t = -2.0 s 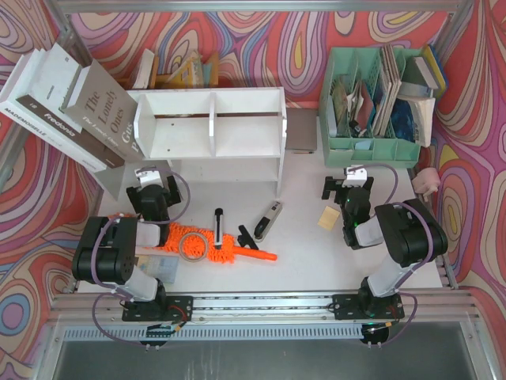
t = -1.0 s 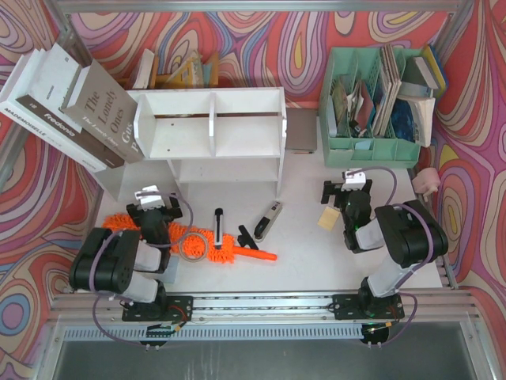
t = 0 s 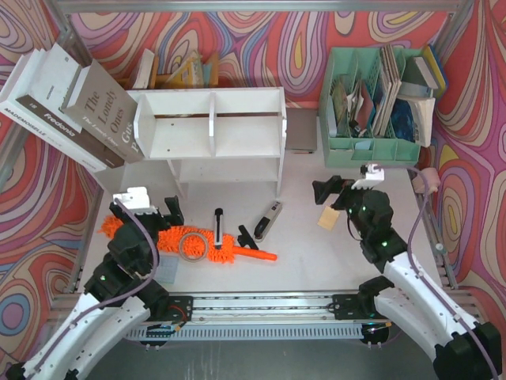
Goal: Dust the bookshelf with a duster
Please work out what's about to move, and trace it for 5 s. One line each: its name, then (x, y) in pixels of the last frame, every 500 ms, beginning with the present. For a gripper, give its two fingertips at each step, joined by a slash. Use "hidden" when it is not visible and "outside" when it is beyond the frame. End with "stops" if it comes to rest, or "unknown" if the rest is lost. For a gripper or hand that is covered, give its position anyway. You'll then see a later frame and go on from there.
robot's left gripper: (143, 197)/(175, 195) (142, 194)/(174, 188) (120, 212)/(149, 201) (120, 224)/(153, 214) (115, 228)/(147, 216) (113, 232)/(144, 219) (113, 233)/(143, 219) (113, 233)/(143, 219) (115, 232)/(146, 218) stops
robot's right gripper: (315, 181)/(339, 182) (288, 197)/(312, 193) (262, 218)/(288, 212) (233, 230)/(260, 222) (211, 246)/(234, 235) (204, 256)/(219, 246) (203, 250)/(211, 245) (206, 241)/(213, 237) stops

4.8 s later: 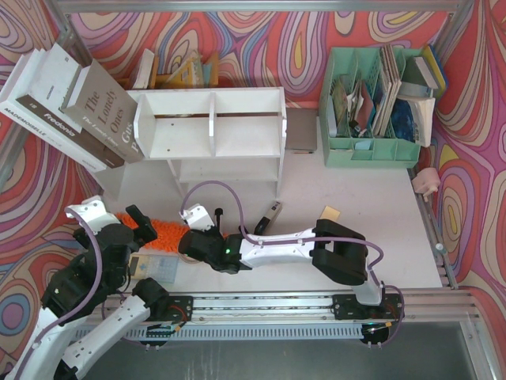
thin tape ring: (191, 249) (191, 249) (191, 249) (191, 249) (193, 248) hidden (208, 231) stops
robot's right gripper: (203, 241)/(211, 236) (200, 241)/(209, 235) (194, 241)/(205, 235) (199, 240)/(205, 236) (201, 238)/(204, 236) (208, 234)/(212, 232) (226, 219)/(232, 218) (224, 222)/(234, 219) (217, 230)/(226, 227) (216, 230)/(224, 228) (220, 229)/(223, 228)

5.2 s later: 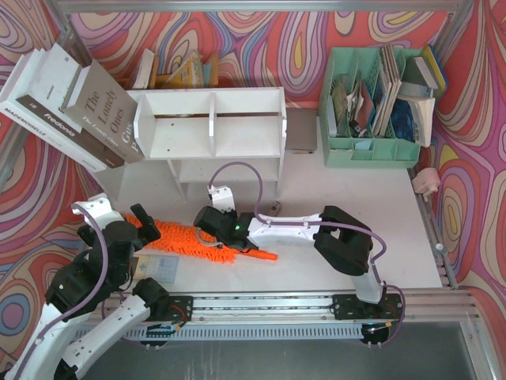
thin tape ring: (210, 233) hidden hidden hidden hidden hidden hidden hidden hidden (246, 211) (246, 211)
black and white utility knife: (221, 228) (221, 228) (221, 228) (221, 228) (221, 228) (222, 228) (223, 227) (234, 228) (255, 232) (275, 236) (293, 245)
robot's right gripper: (223, 227)/(225, 227) (237, 209)/(239, 209) (250, 203)/(253, 203) (245, 204)/(258, 203) (223, 220)/(238, 217) (216, 225)/(231, 221) (218, 225)/(226, 223) (224, 224)/(231, 222) (237, 221)/(245, 220) (271, 227)/(279, 226) (289, 238)/(297, 238)

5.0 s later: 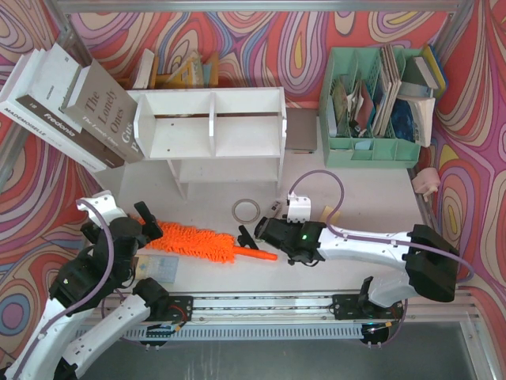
orange fluffy duster: (187, 241) (187, 241) (187, 241) (187, 241) (187, 241) (187, 241) (187, 241) (193, 236) (189, 237) (186, 232) (182, 230)
robot's left gripper: (122, 228)/(153, 216) (122, 227)/(153, 215) (122, 228)/(154, 216) (122, 229)/(153, 215) (137, 228)/(165, 211) (141, 243)/(166, 224) (146, 243)/(170, 224) (147, 243)/(169, 222) (139, 245)/(157, 221) (155, 243)/(172, 219) (170, 245)/(182, 222)
robot's right gripper: (288, 237)/(296, 237) (289, 241)/(297, 242) (283, 237)/(301, 239) (263, 237)/(286, 225) (238, 252)/(251, 228) (230, 262)/(236, 245) (233, 258)/(238, 246) (235, 255)/(238, 248) (231, 255)/(233, 248) (225, 248)/(228, 241) (220, 249)/(223, 242)

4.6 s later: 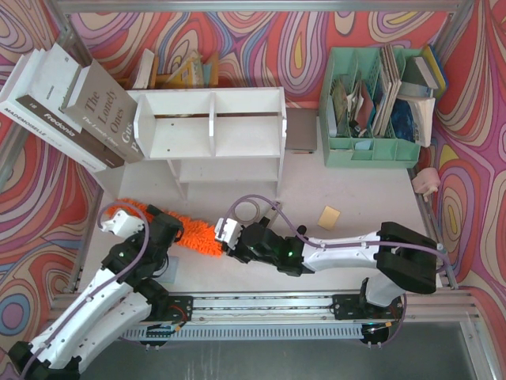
orange fluffy duster: (186, 231) (182, 230) (177, 228) (165, 230) (155, 232) (156, 231) (158, 233) (155, 234) (152, 235) (163, 236) (183, 231)
robot's left gripper: (157, 243)/(174, 219) (172, 244)/(184, 222) (179, 223)/(179, 222) (164, 228)/(165, 225) (157, 227)/(159, 224) (160, 227)/(161, 223) (161, 226)/(162, 223) (159, 227)/(160, 223) (158, 230)/(158, 226) (125, 243)/(127, 220) (79, 236)/(98, 208)
robot's right gripper: (224, 248)/(227, 241) (219, 250)/(222, 244) (218, 255)/(221, 248) (212, 258)/(218, 244) (211, 264)/(218, 246) (205, 260)/(212, 245) (206, 259)/(211, 246) (206, 256)/(210, 249) (206, 257)/(209, 250) (218, 260)/(220, 253) (229, 257)/(233, 250)

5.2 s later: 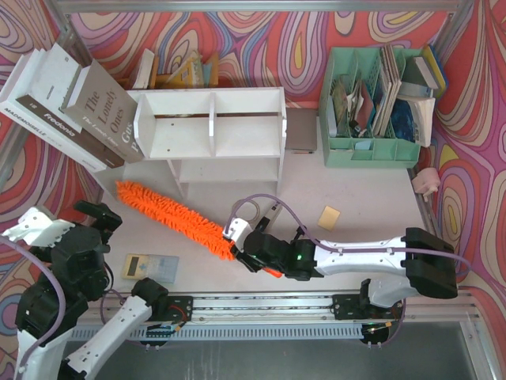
orange fluffy duster: (195, 227) (198, 228) (181, 229) (157, 215) (148, 193) (142, 176) (145, 177) (158, 190) (141, 174) (162, 191) (142, 168)
robot's left gripper: (76, 230)/(102, 204) (76, 239)/(104, 216) (78, 244)/(105, 220) (73, 251)/(97, 227) stops
robot's right gripper: (237, 257)/(241, 251) (234, 262)/(239, 256) (230, 262)/(235, 255) (219, 240)/(221, 231) (211, 202)/(214, 194) (217, 200)/(219, 193) (202, 177)/(206, 170) (217, 202)/(219, 195) (208, 188)/(211, 181) (221, 206)/(223, 199) (215, 192)/(218, 183)

